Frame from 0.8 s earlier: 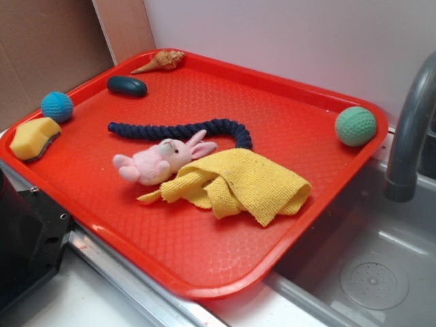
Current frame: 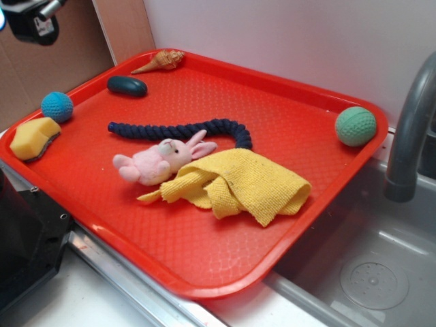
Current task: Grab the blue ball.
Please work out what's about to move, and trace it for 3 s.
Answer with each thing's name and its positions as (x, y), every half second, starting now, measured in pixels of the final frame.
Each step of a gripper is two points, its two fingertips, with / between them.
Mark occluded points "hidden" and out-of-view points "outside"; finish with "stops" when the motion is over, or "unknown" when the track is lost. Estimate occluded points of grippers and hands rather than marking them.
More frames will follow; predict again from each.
blue ball: (57, 107) (57, 107) (57, 107) (58, 107) (57, 109) (47, 73) (57, 7)
robot's right gripper: outside/(42, 41) (2, 77)/(54, 74) (29, 96)/(74, 92) (36, 110)/(79, 108) (44, 111)/(72, 110) (43, 75)/(66, 76) (64, 11)/(80, 8)

